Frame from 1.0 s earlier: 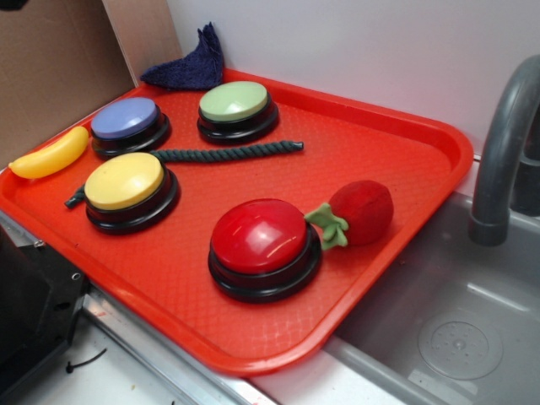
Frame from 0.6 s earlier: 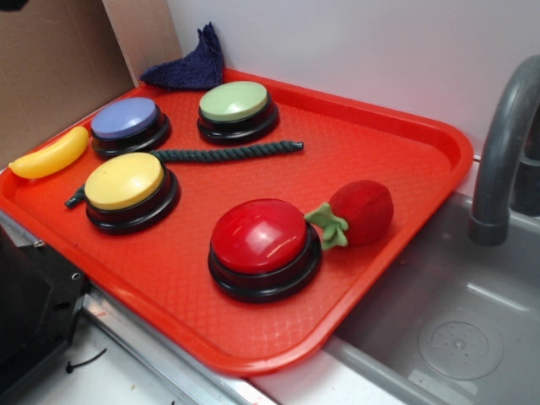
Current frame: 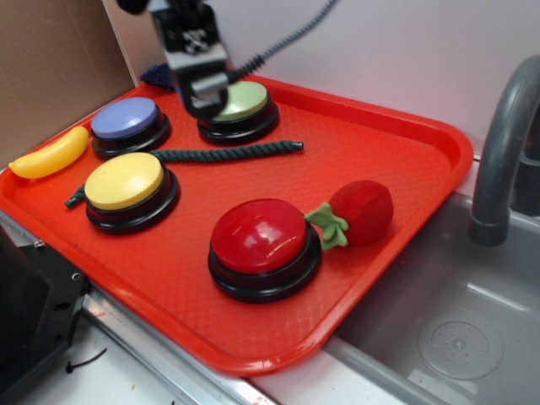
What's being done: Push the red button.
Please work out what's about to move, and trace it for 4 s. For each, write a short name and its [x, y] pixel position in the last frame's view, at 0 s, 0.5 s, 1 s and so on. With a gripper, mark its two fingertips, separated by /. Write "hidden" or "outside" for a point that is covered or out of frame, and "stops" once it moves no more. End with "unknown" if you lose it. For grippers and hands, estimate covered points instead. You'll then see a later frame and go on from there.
robot's right gripper: [195, 57]/[215, 101] [243, 154]/[251, 205] [280, 199]/[283, 256] [293, 204]/[292, 261] [272, 160]/[266, 212] [258, 133]/[253, 185] [256, 118]/[251, 171] [251, 109]/[245, 161] [235, 91]/[227, 144]

